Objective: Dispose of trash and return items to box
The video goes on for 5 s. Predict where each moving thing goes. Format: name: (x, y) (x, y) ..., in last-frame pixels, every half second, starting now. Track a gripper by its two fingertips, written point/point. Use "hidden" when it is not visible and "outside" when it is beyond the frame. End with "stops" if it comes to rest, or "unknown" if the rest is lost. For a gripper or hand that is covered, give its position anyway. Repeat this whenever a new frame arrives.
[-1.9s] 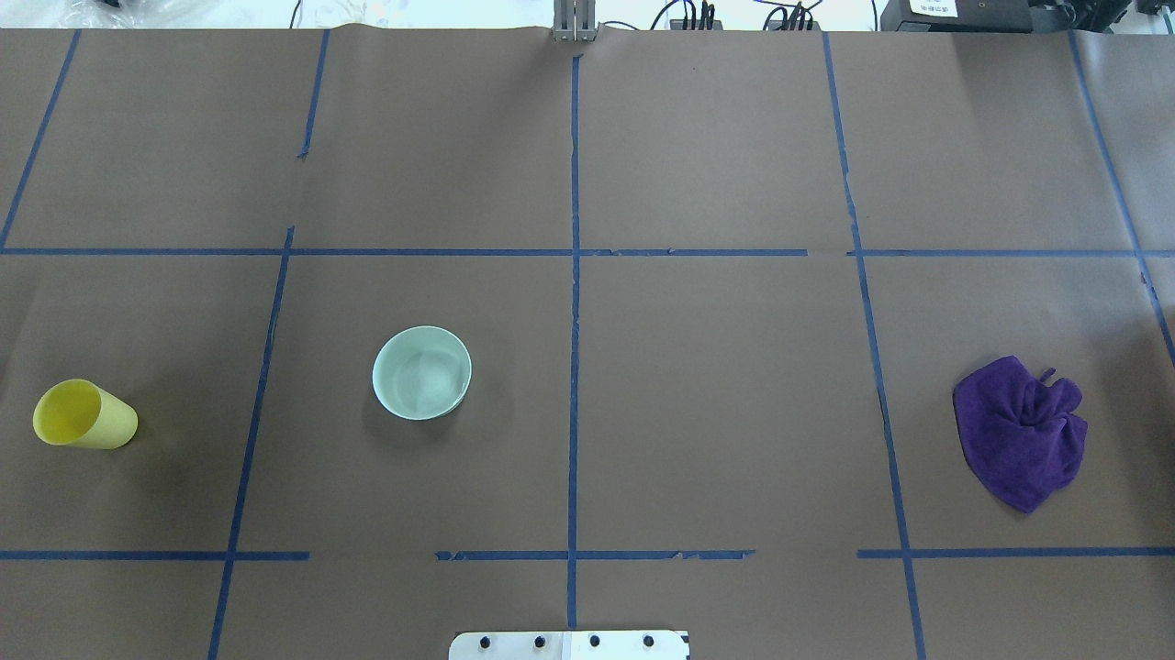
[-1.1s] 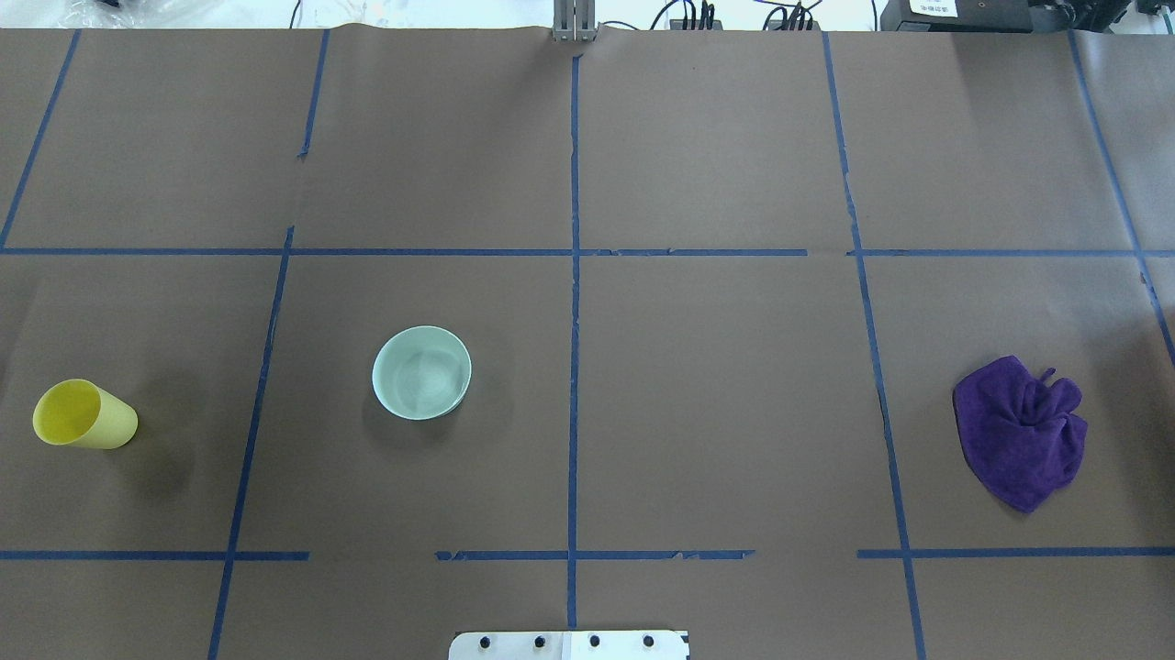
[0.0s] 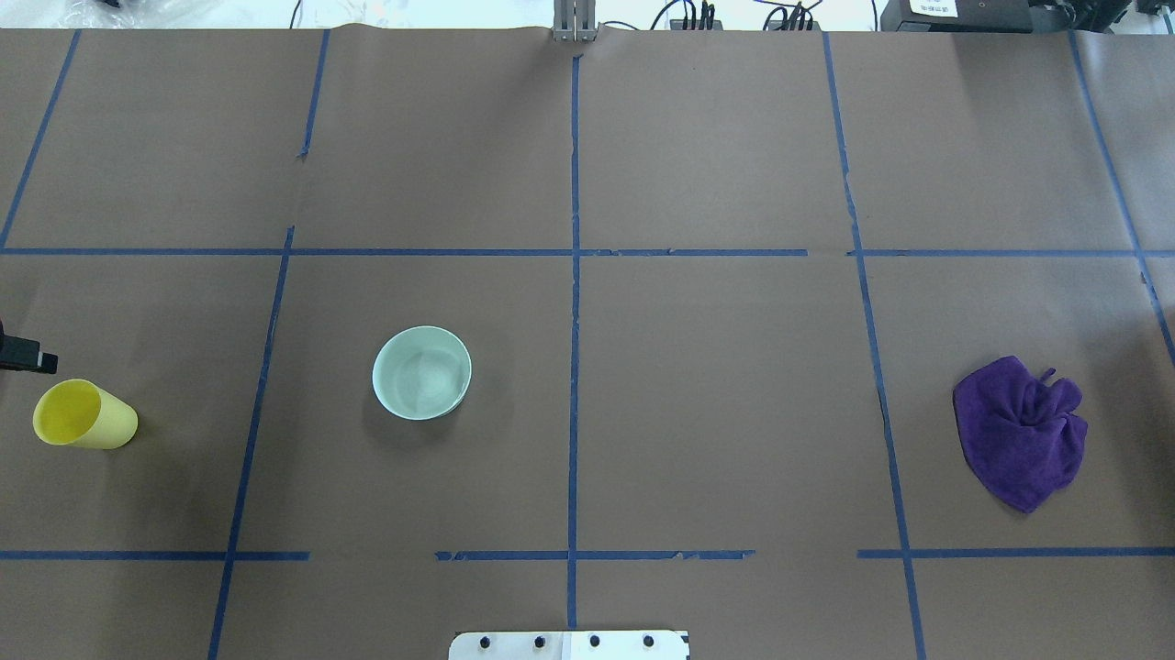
yellow cup: (84, 414) (84, 414) (84, 414) (85, 414) (83, 393) (47, 341) (40, 332) hidden hidden hidden hidden
robot's left gripper: outside/(58, 371) (7, 398)/(75, 396) (17, 413)/(81, 412) (47, 418)/(71, 418) (62, 400)/(64, 400) (21, 354)/(24, 354) outside outside outside outside outside
robot's right gripper: outside outside outside outside outside outside (1144, 273)/outside (1066, 340)/(1134, 343) (1014, 404)/(1083, 402) (1013, 442)/(1082, 435) (1020, 446)/(1057, 441)

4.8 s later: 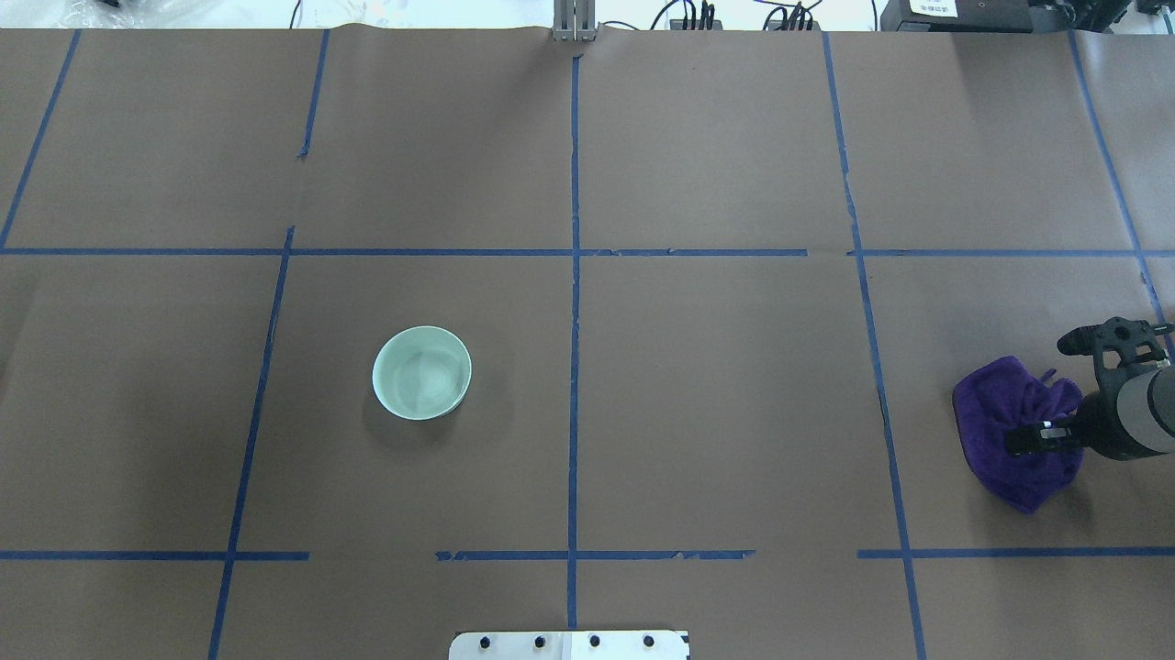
purple cloth: (1019, 433) (1031, 412) (1048, 389) (1104, 330) (1151, 276) (1158, 248) (1167, 227) hidden hidden hidden hidden
robot's left gripper: outside outside outside outside outside outside outside outside outside outside (106, 247)/(176, 239)
robot's right gripper: (1012, 446)/(1074, 439) (1029, 441)/(1040, 440) (1056, 401)/(1067, 401) (1116, 353)/(1128, 354) outside outside outside outside outside outside outside

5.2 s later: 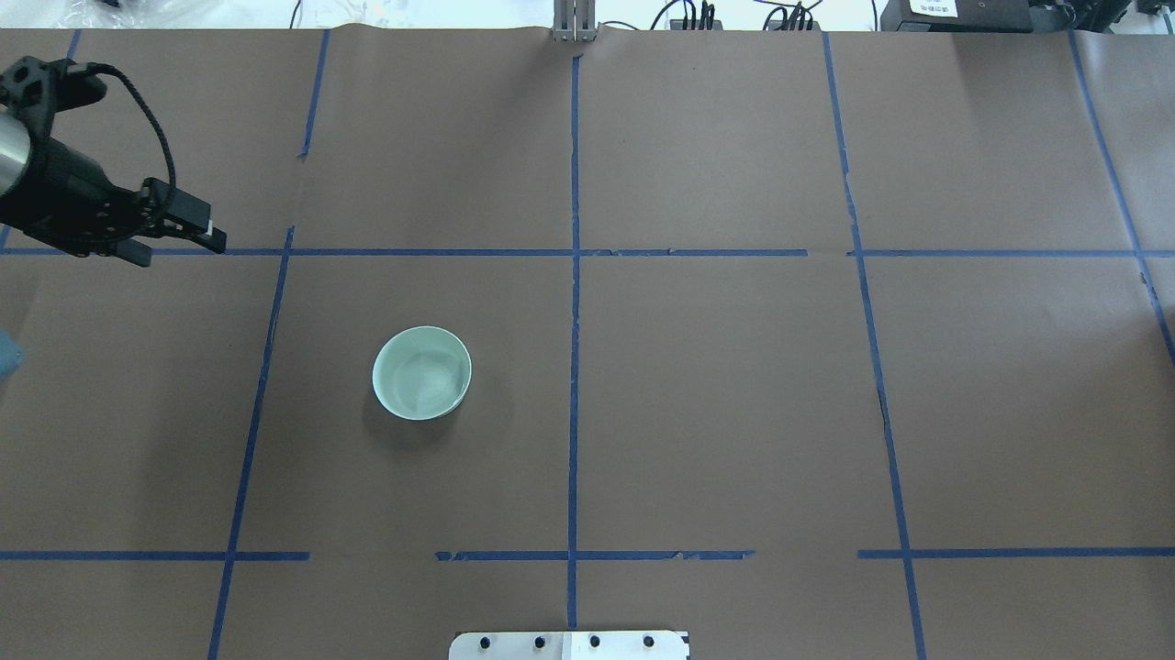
pale green bowl: (422, 372) (422, 372) (422, 372) (422, 372) (422, 372) (421, 374) (406, 353) (346, 279) (255, 230) (136, 194) hidden
robot's left gripper: (156, 258)/(225, 246) (244, 293)/(315, 276) (302, 354)/(372, 337) (339, 387)/(407, 369) (353, 395)/(412, 380) (372, 394)/(394, 388) (379, 377)/(381, 376) (307, 291)/(309, 290) (216, 239)/(218, 239) (102, 197)/(105, 197) outside

